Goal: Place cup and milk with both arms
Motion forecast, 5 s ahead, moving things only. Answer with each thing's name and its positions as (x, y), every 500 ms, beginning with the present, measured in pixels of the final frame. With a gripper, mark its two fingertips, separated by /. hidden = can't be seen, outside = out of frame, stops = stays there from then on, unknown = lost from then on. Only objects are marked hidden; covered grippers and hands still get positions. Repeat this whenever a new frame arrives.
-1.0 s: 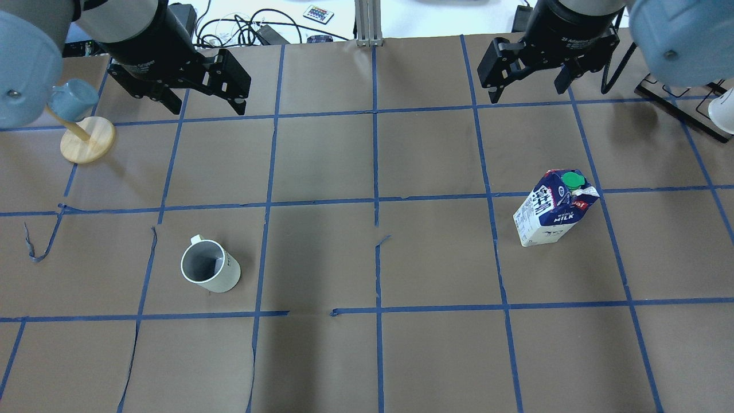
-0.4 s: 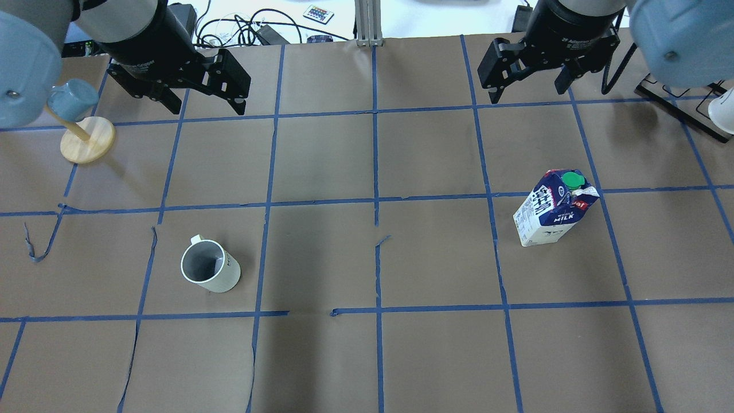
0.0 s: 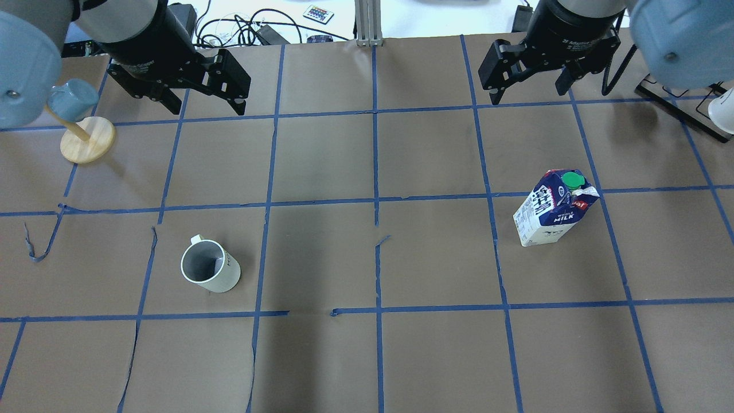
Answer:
white mug: (211, 265) (211, 265) (211, 265) (211, 265) (211, 265) (211, 265) (211, 265) (209, 259) (273, 244) (342, 229) (373, 221)
blue and white milk carton: (553, 209) (553, 209) (553, 209) (553, 209) (553, 209) (553, 209) (553, 209) (553, 209) (556, 205) (559, 197) (565, 164)
robot's left gripper: (181, 109)/(240, 109) (179, 110)/(239, 110) (178, 109)/(238, 109) (179, 111)/(238, 110) (182, 169)/(238, 171) (195, 252)/(244, 253) (214, 270)/(243, 270) (227, 260)/(229, 259) (264, 228)/(266, 227) (363, 210)/(364, 209) (380, 206)/(388, 197)
robot's right gripper: (496, 99)/(556, 91) (496, 100)/(557, 92) (496, 100)/(556, 92) (496, 100)/(556, 92) (527, 112)/(585, 103) (551, 134)/(604, 126) (547, 180)/(596, 175) (548, 198)/(595, 193) (556, 200)/(583, 197) (563, 186)/(583, 184) (570, 151)/(591, 148)

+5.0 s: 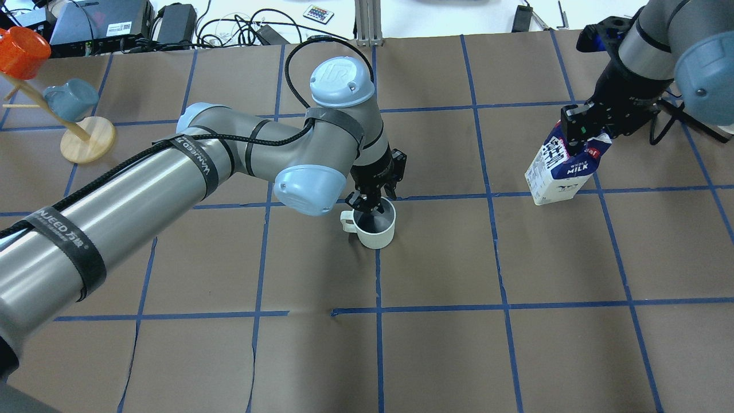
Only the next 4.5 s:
blue and white milk carton: (565, 164) (511, 171) (456, 177) (419, 189) (414, 199) (415, 203) stops
robot's left gripper: (380, 206)/(388, 197) (313, 187)/(353, 165) (199, 180)/(257, 176) (181, 160)/(244, 159) (180, 152)/(241, 154) stops
robot's right gripper: (570, 151)/(591, 148) (541, 121)/(562, 120) (456, 145)/(476, 146) (409, 164)/(429, 166) (406, 175)/(426, 177) (407, 181)/(427, 182) (407, 183)/(428, 185) (403, 181)/(435, 184) (410, 123)/(461, 124) (487, 104)/(544, 98)

